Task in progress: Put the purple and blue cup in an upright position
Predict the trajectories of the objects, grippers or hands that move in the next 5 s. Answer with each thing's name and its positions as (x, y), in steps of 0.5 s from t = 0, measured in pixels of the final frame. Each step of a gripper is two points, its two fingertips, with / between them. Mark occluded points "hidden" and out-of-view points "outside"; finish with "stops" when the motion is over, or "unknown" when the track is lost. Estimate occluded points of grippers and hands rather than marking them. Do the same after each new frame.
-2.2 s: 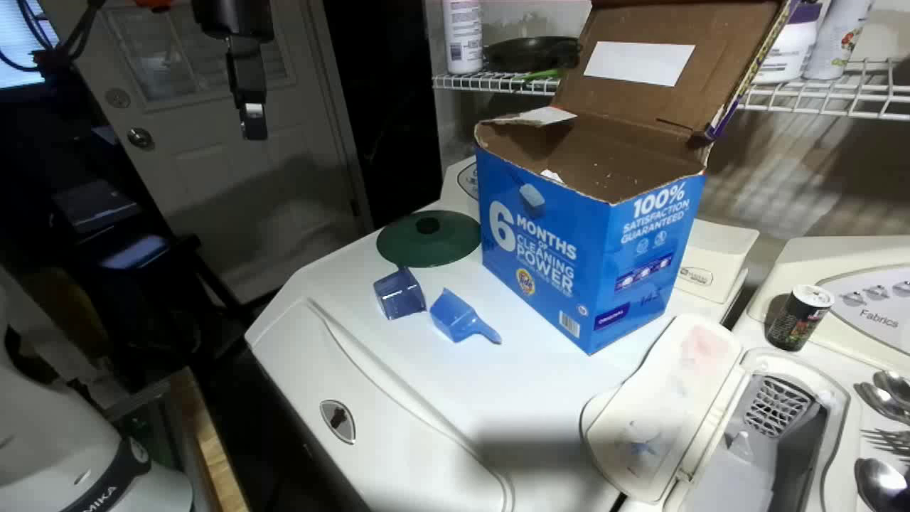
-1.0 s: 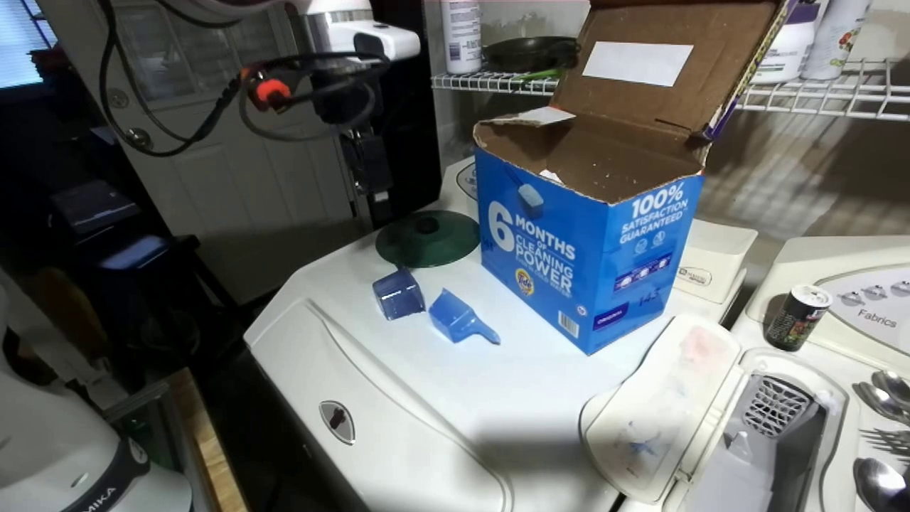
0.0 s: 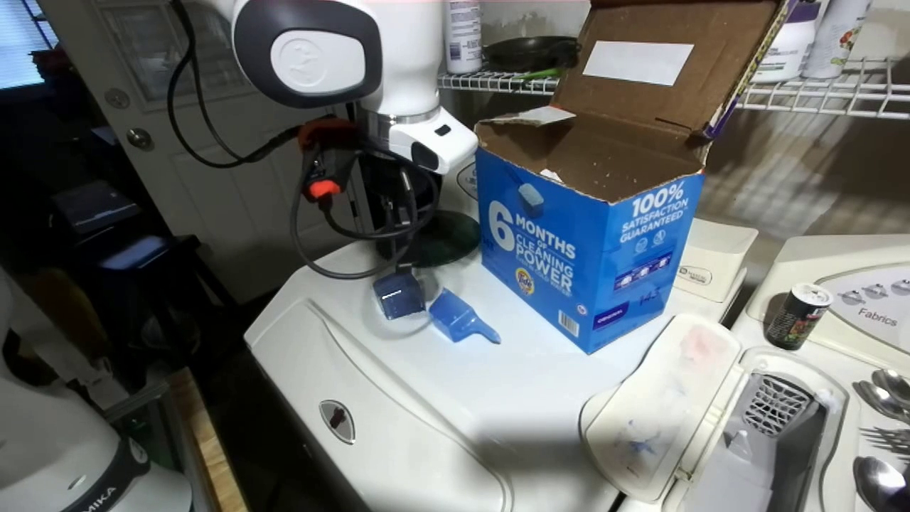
purple translucent scoop cup: (400, 293) (400, 293) (400, 293) (399, 293) (398, 292) (398, 290) (400, 287) (404, 284) (407, 274) (396, 273) (389, 269)
gripper: (404, 272)/(396, 233) (402, 294)/(403, 249) (409, 311)/(415, 268) (411, 318)/(418, 279) (414, 315)/(423, 281) (415, 307)/(418, 292) (414, 294)/(415, 293) (429, 285)/(429, 284) (428, 270)/(427, 269) (416, 262)/(415, 262) (409, 255)/(408, 254)

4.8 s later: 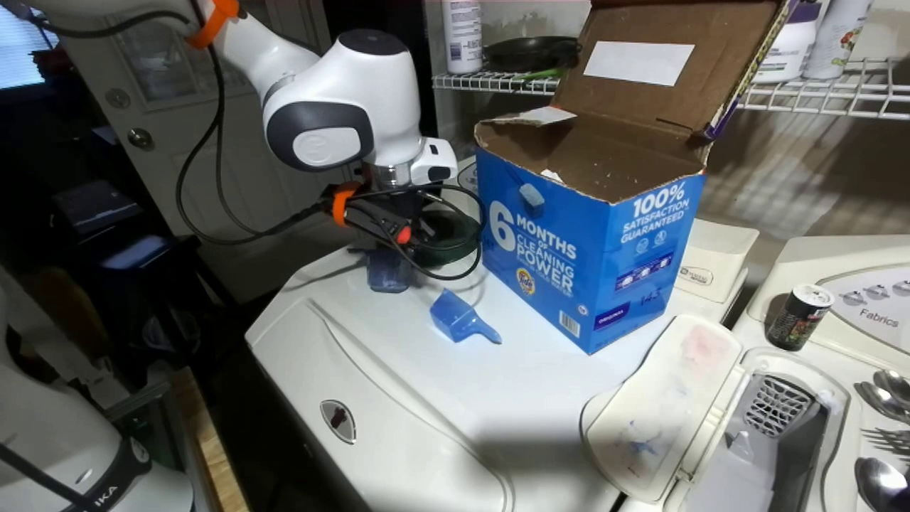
gripper: (408, 256)/(407, 256) (413, 256)/(412, 255) (413, 253)/(411, 253) (411, 256)/(410, 256) (421, 256)/(397, 250) (432, 240)/(387, 228) (429, 257)/(392, 232) (417, 260)/(394, 229) (412, 276)/(404, 240) (428, 301)/(427, 265) (444, 319)/(442, 284)

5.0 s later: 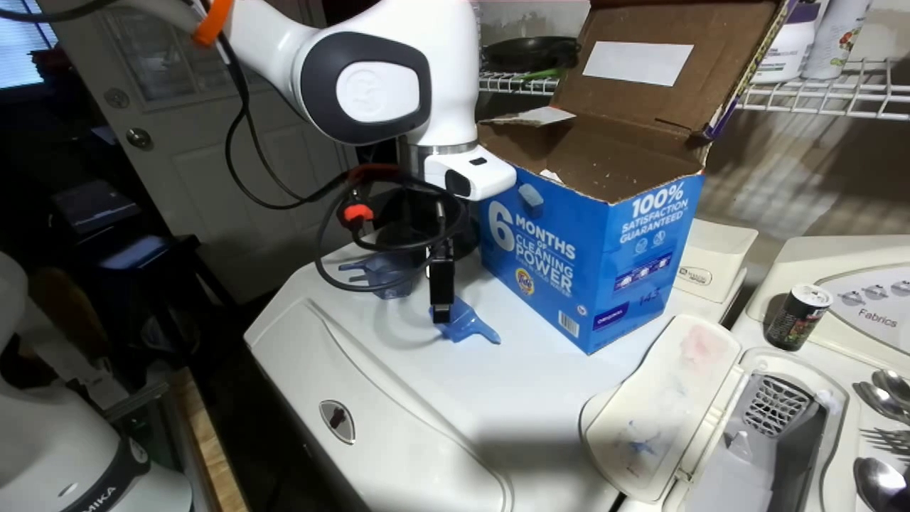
blue translucent scoop cup: (461, 317) (461, 317) (461, 317) (461, 317) (460, 316) (455, 313) (465, 302) (461, 292) (455, 288) (452, 289) (452, 295)
gripper: (444, 319)/(442, 284) (452, 328)/(450, 294) (461, 323)/(459, 290) (464, 328)/(461, 298) (465, 328)/(464, 309) (466, 317)/(466, 314) (477, 303)/(476, 300) (477, 291)/(475, 288) (474, 282)/(471, 279) (468, 290)/(452, 279) (468, 283)/(436, 262)

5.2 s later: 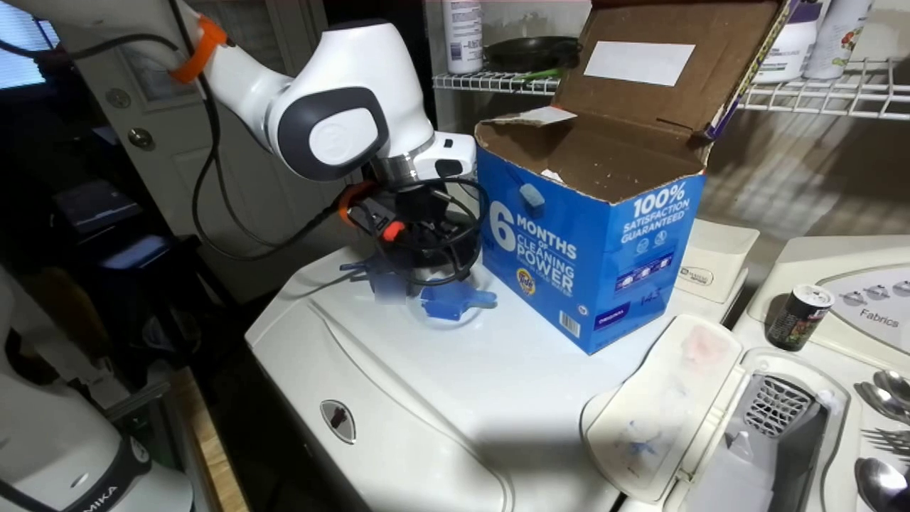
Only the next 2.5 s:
gripper: (463, 276)/(431, 255) (441, 250)/(410, 231) (420, 223)/(392, 205) (397, 214)/(378, 192) (390, 209)/(380, 184) unknown

